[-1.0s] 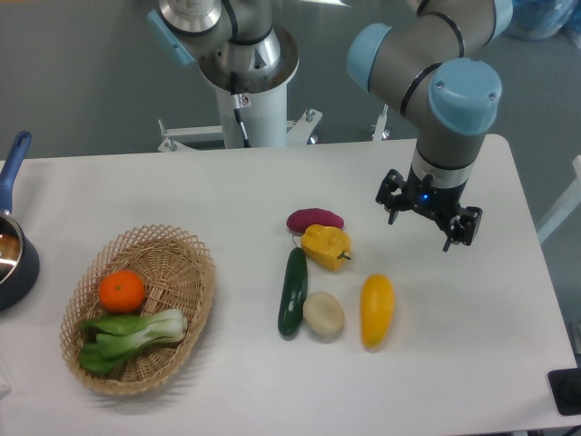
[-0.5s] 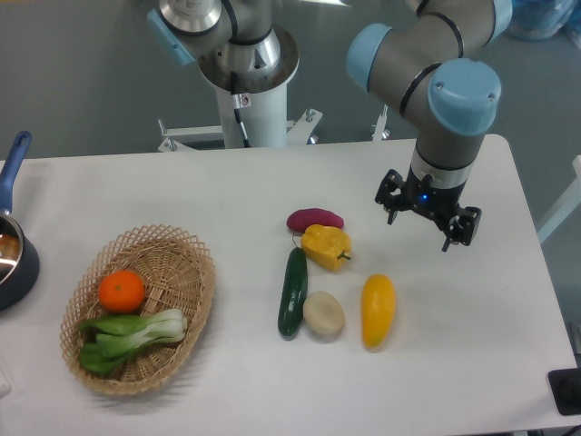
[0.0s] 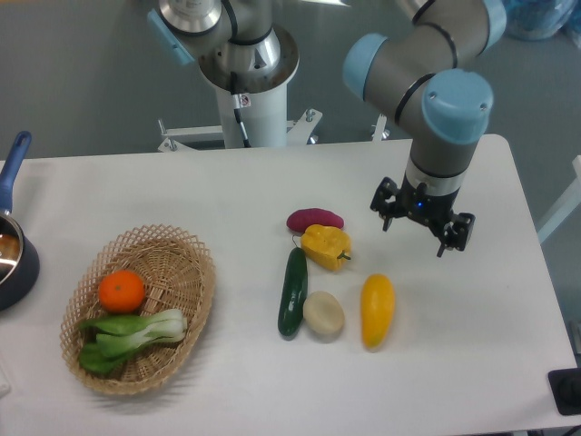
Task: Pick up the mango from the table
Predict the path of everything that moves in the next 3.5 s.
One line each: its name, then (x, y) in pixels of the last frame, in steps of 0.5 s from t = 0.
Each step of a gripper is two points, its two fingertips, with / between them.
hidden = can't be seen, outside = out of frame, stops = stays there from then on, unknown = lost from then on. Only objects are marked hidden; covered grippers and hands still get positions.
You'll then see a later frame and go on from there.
yellow mango: (377, 310) (377, 310) (377, 310) (377, 310) (383, 309) (393, 308) (404, 306) (412, 295)
gripper: (438, 249)/(388, 225) (419, 282)/(367, 269) (407, 304)/(357, 292) (403, 306)/(355, 293) (395, 309)/(353, 296) (391, 308)/(361, 300) (426, 301)/(393, 293) (430, 290)/(395, 279)

